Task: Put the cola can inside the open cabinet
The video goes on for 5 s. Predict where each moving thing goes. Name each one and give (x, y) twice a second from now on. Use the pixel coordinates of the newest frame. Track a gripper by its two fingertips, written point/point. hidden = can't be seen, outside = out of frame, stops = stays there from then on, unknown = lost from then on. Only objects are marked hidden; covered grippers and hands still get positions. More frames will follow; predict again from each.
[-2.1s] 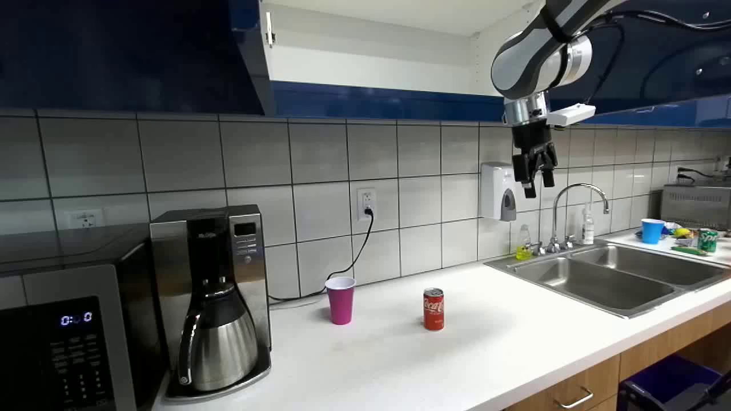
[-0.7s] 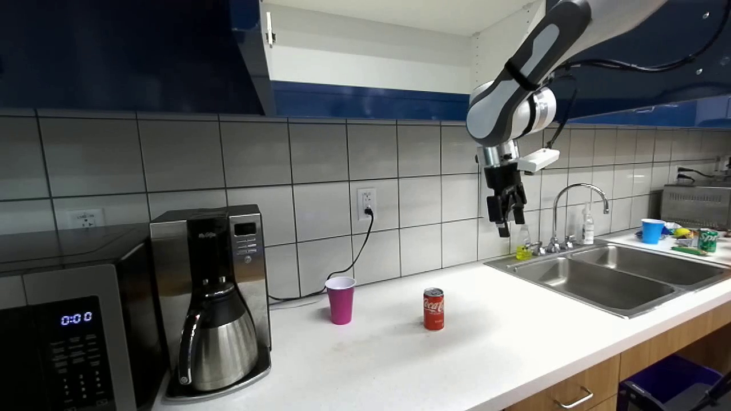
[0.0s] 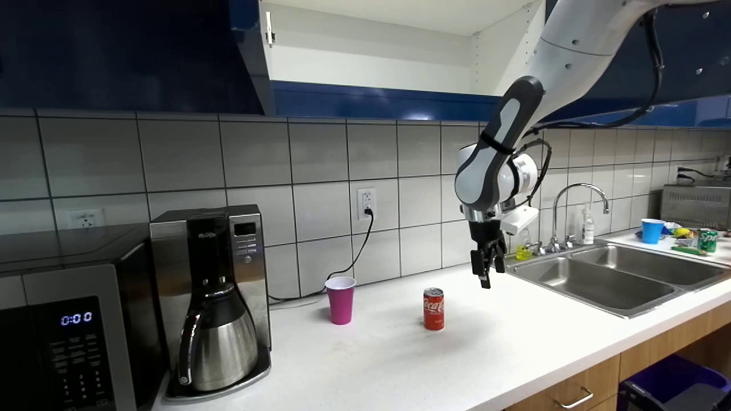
red cola can: (434, 309) (434, 309) (434, 309) (434, 309) (434, 309) (434, 309) (436, 307) (439, 298) (441, 282) (443, 264) (449, 240)
gripper: (500, 272)/(488, 287) (483, 293)/(472, 309) (464, 298)/(450, 314) (455, 300)/(439, 316) (448, 300)/(431, 315) (442, 299)/(427, 312) (440, 300)/(429, 310) (446, 292)/(434, 302) (447, 276)/(435, 285) (448, 257)/(436, 266) (455, 236)/(442, 244)

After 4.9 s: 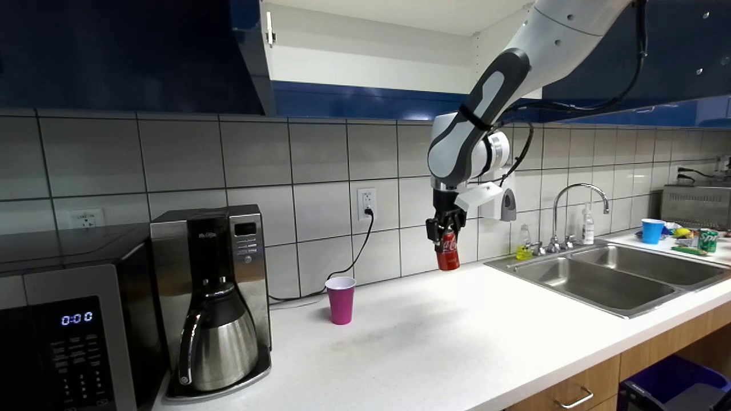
red cola can: (447, 249) (455, 216) (462, 183) (465, 152) (462, 125) (457, 99) (449, 80) (441, 68) (435, 62) (429, 67) (425, 70)
gripper: (452, 243)/(440, 252) (462, 211)/(449, 219) (470, 180)/(456, 186) (473, 148)/(459, 154) (471, 119)/(456, 124) (468, 92)/(452, 97) (457, 76)/(441, 80) (450, 63)/(433, 67) (444, 59)/(428, 63) (438, 64)/(421, 67) (434, 67)/(417, 70)

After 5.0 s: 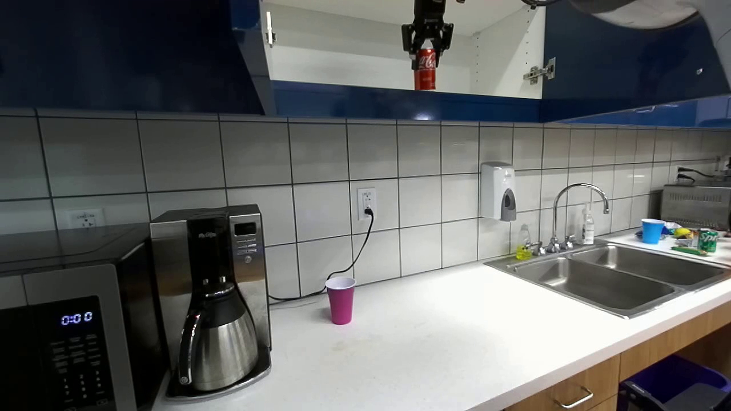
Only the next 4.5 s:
gripper: (434, 67)/(417, 70) (434, 69)/(416, 71) (438, 70)/(412, 73) (438, 68)/(412, 71) (439, 63)/(412, 65) (445, 54)/(418, 55) (453, 41)/(428, 41) (464, 38)/(440, 37) (482, 52)/(462, 50) (496, 90)/(478, 90)

